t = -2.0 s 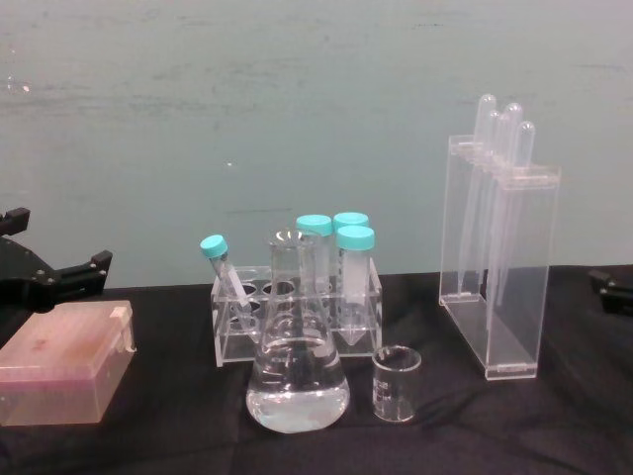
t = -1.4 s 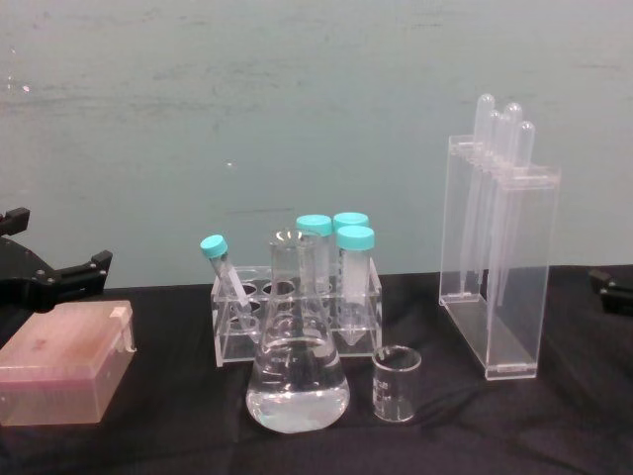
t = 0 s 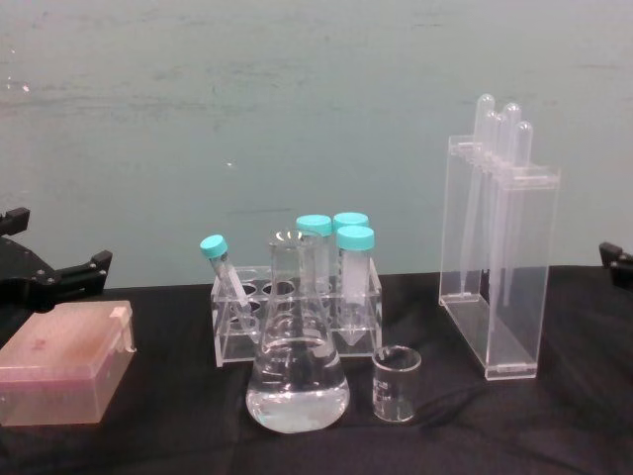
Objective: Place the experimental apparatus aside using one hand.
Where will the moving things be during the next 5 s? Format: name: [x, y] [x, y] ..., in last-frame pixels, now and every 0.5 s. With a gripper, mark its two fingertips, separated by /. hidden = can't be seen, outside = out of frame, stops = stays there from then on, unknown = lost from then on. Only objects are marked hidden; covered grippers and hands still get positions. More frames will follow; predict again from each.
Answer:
robot's right gripper: [609, 253]/outside [606, 199]/outside [545, 143]/[629, 106] [505, 120]/[592, 93] [483, 119]/[573, 103] [480, 131]/[571, 118] [464, 150]/[554, 135] [468, 162]/[556, 146] [471, 162]/[558, 149] [466, 164]/[553, 151] [463, 168]/[549, 155]

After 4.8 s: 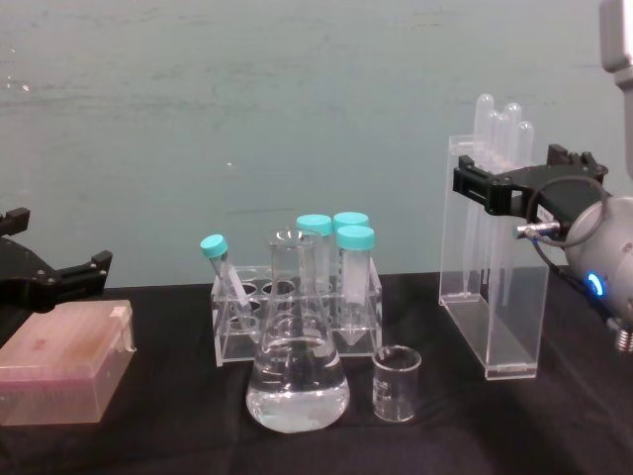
robot's right gripper: [466, 167]/[552, 154] [461, 168]/[547, 155] [459, 169]/[544, 156] [458, 168]/[543, 155] [455, 167]/[539, 154] [457, 168]/[541, 155] [457, 169]/[541, 157] stops

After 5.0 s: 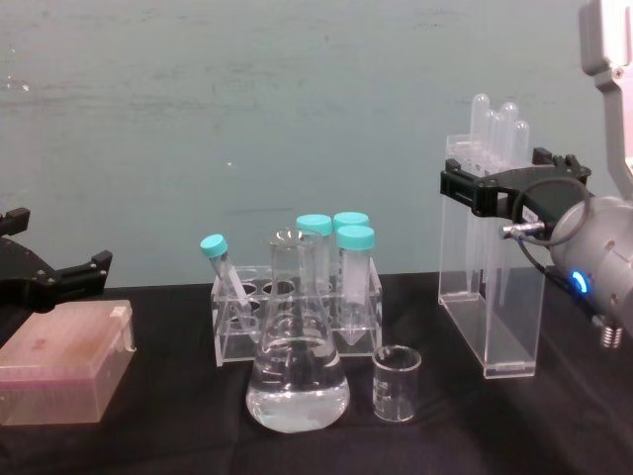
clear acrylic rack with pipettes: [496, 248] [496, 248] [496, 248] [490, 247] [488, 247] [488, 247] [489, 247] [493, 244] [493, 238] [498, 231] [512, 223]
robot's right gripper: [453, 169]/[536, 156] [453, 169]/[537, 157] [453, 169]/[537, 157] [465, 167]/[523, 158] [468, 166]/[520, 158] [468, 166]/[520, 158] [471, 166]/[522, 159] [475, 161]/[526, 156] [475, 154]/[526, 149] [480, 147]/[532, 142] [493, 138]/[545, 132]

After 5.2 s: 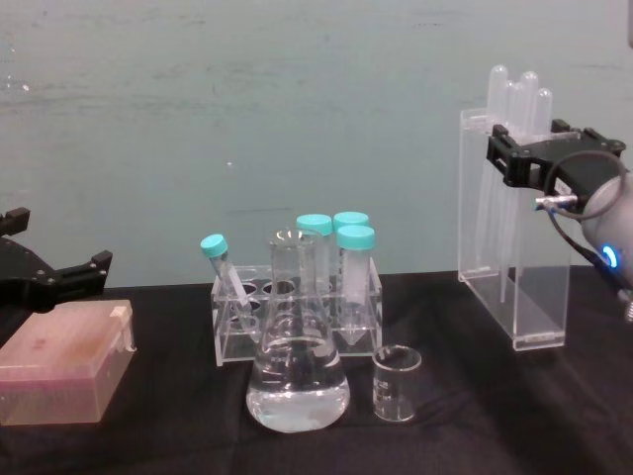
clear acrylic rack with pipettes: [518, 219] [541, 214] [563, 210] [587, 207] [608, 206] [624, 209] [630, 217] [631, 222] [631, 227] [629, 230] [629, 234]
robot's right gripper: [503, 134]/[555, 128] [526, 127]/[579, 121] [551, 126]/[603, 120] [578, 122]/[630, 116] [602, 122]/outside [628, 125]/outside outside outside outside outside outside

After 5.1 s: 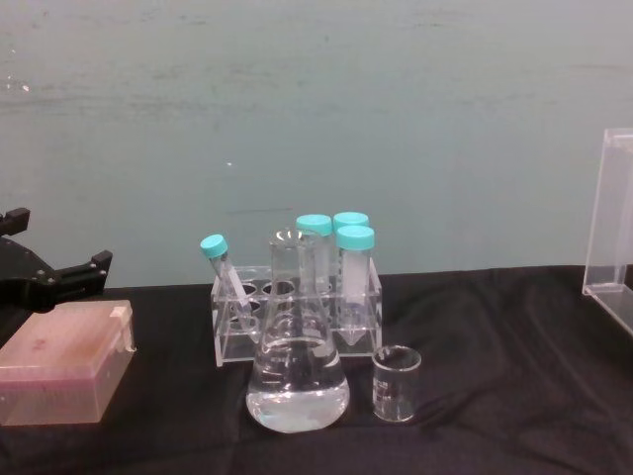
robot's right gripper: outside outside outside outside outside outside outside outside outside outside [625, 111]/outside

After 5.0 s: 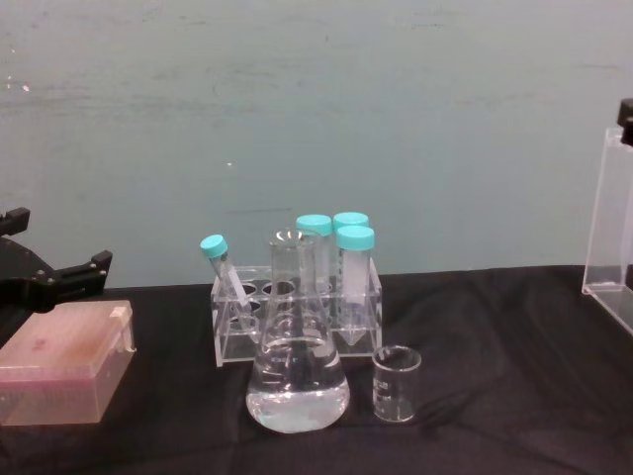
robot's right gripper: [625, 111]/outside [579, 121]/outside [541, 152]/[608, 120] [513, 198]/[568, 163] [483, 235]/[529, 195] [446, 268]/[483, 225] [413, 305]/[445, 257] [391, 340]/[418, 288] [385, 359]/[410, 304] [377, 374]/[400, 317] [372, 386]/[393, 328]

